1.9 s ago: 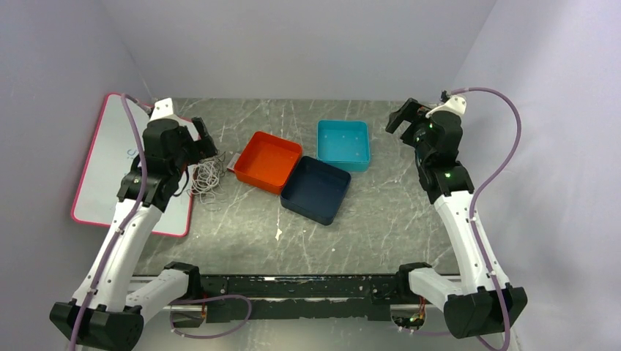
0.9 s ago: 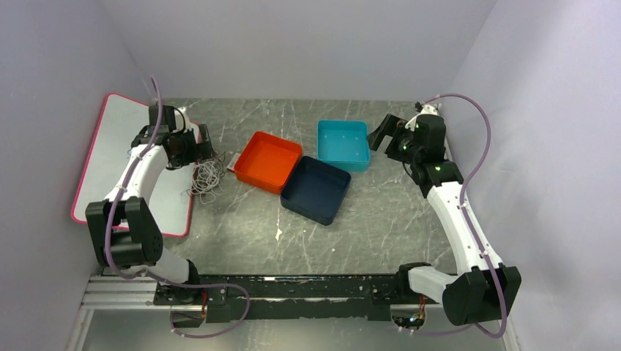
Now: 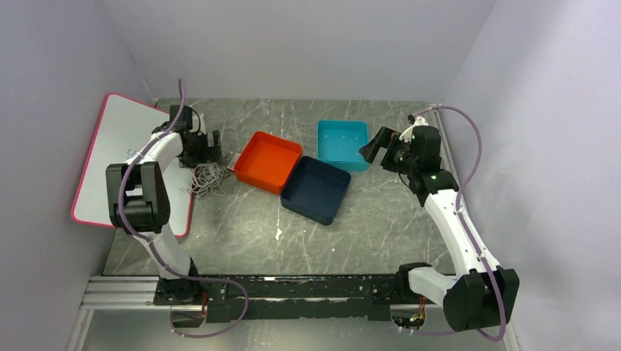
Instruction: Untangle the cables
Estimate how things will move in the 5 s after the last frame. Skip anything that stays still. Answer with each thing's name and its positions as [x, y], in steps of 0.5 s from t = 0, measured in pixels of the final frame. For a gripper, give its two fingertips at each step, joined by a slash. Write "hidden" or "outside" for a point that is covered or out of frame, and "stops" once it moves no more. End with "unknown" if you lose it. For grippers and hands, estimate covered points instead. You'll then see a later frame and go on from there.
short white cable: [206, 176] [208, 178] [210, 179] [206, 173] [201, 168] [221, 184] [238, 199] [246, 212] [249, 217] stops
long white cable: [205, 179] [208, 180] [210, 181] [206, 175] [199, 172] [220, 186] [237, 200] [245, 215] [249, 219] stops
thin dark cable bundle: [209, 175] [210, 177] [211, 178] [208, 173] [203, 171] [221, 192] [237, 210] [248, 217] stops
robot's left gripper: [199, 167]/[224, 164] [203, 174]/[227, 171] [209, 175]/[225, 174] [213, 167]/[214, 167] [199, 157]/[200, 156] [222, 177]/[223, 177] [241, 209]/[242, 209] [243, 201]/[261, 207] [218, 177]/[243, 177] [194, 171]/[220, 161] [191, 166]/[216, 157]
robot's right gripper: [361, 150]/[384, 157] [361, 150]/[384, 157] [361, 151]/[384, 158] [361, 150]/[385, 158] [362, 150]/[385, 158] [361, 151]/[384, 158] [361, 151]/[384, 157] [361, 152]/[384, 158] [367, 150]/[391, 158] [368, 153]/[392, 160] [302, 169]/[326, 169]

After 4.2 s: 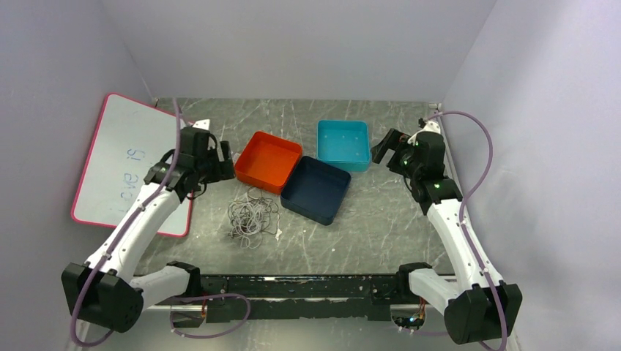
short white cable: [249, 216] [249, 216] [249, 216] [249, 216] [249, 216] [249, 216] [249, 216] [250, 212] [250, 200] [248, 196] [247, 195]
robot's left gripper: [208, 174]/[233, 170] [192, 169]/[217, 159] [193, 166]/[217, 159] [197, 172]/[222, 167] [197, 171]/[222, 167] [198, 172]/[222, 167] [197, 172]/[222, 168] [204, 183]/[227, 176] [215, 179]/[233, 177] [223, 180]/[239, 181] [230, 180]/[243, 183]
robot's right gripper: [373, 149]/[397, 158] [339, 153]/[365, 155] [271, 193]/[295, 191] [250, 214]/[268, 214] [249, 213]/[259, 213] [249, 213]/[257, 213] [246, 208]/[247, 208] [252, 199]/[252, 198] [243, 172]/[244, 172] [236, 164]/[237, 164] [233, 165]/[233, 165]

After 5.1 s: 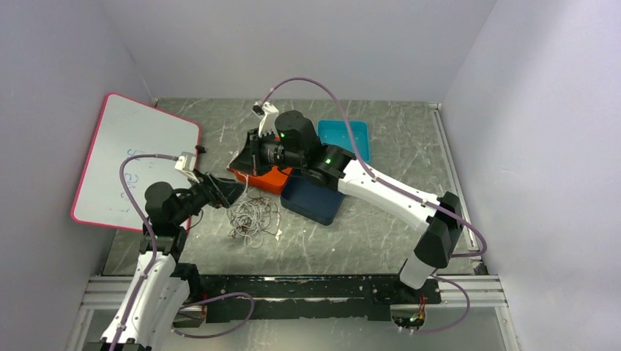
short white cable: [246, 195] [245, 193] [244, 180] [243, 167] [244, 150] [263, 133] [291, 139] [311, 154] [318, 167] [318, 189] [319, 195]
robot's left gripper: [235, 181]/[247, 184] [248, 186]/[256, 188] [248, 196]/[255, 196] [249, 203]/[255, 203] [248, 208]/[254, 207] [250, 210]/[250, 210] [242, 200]/[244, 200] stops
robot's right gripper: [231, 165]/[231, 165] [231, 163]/[231, 163] [234, 135]/[234, 135] [230, 115]/[230, 115] [230, 97]/[230, 96] [249, 78]/[250, 78] [285, 86]/[286, 86] [310, 110]/[310, 110] [313, 125]/[313, 125] [313, 168]/[313, 168] [311, 179]/[311, 179]

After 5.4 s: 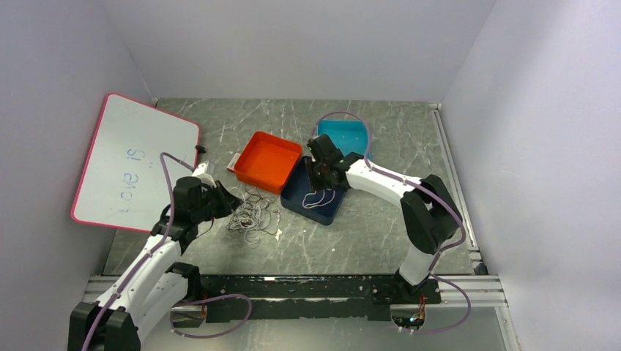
long white cable: [249, 215] [249, 215] [250, 213] [250, 213] [250, 213] [251, 210] [251, 207] [252, 206] [252, 207] [253, 205] [254, 197]
robot's right gripper: [311, 187]/[318, 185] [306, 167]/[316, 165] [252, 194]/[258, 187] [244, 196]/[250, 188] [241, 191]/[246, 185] [241, 187]/[242, 186] [246, 179]/[246, 179] [254, 179]/[254, 178] [247, 184]/[254, 177] [250, 181]/[250, 181] [260, 169]/[260, 169]

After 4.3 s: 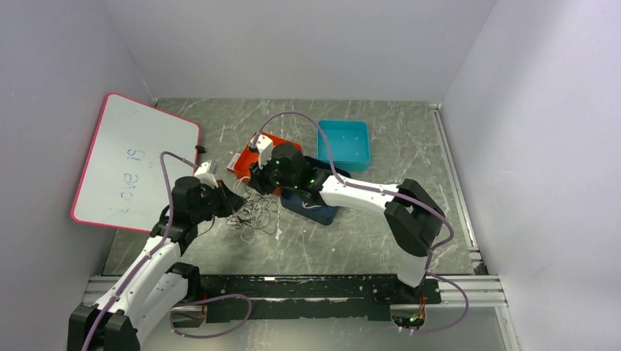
long white cable: [252, 208] [253, 200] [254, 192] [256, 181] [260, 165] [273, 149] [278, 146] [297, 139] [311, 158] [312, 171] [310, 182]
robot's left gripper: [245, 200]/[245, 200] [242, 201]/[242, 201] [239, 201]/[244, 200] [236, 204]/[244, 202] [237, 207]/[245, 205] stops
robot's right gripper: [247, 184]/[252, 179] [254, 175]/[254, 175] [270, 161]/[270, 161] [274, 135]/[275, 135] [279, 111]/[280, 111] [287, 99]/[287, 99] [295, 95]/[296, 95] [315, 99]/[316, 98] [326, 113]/[326, 113] [328, 131]/[329, 131] [326, 158]/[326, 158]

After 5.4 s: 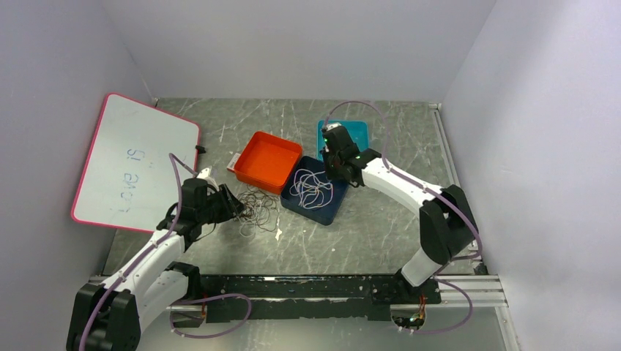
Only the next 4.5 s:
robot's left gripper: [236, 209]/[245, 206] [237, 210]/[245, 207] [236, 209]/[245, 207] [237, 210]/[245, 207] [236, 209]/[245, 206] [236, 209]/[245, 206] [236, 209]/[245, 206] [228, 203]/[239, 199] [217, 207]/[228, 200] [216, 207]/[227, 200]
robot's right gripper: [330, 173]/[330, 173] [336, 180]/[336, 179] [326, 174]/[333, 172] [306, 166]/[314, 163] [292, 185]/[296, 184] [300, 189]/[302, 188] [298, 177]/[307, 174] [276, 182]/[286, 176] [252, 211]/[258, 206] [248, 211]/[254, 207]

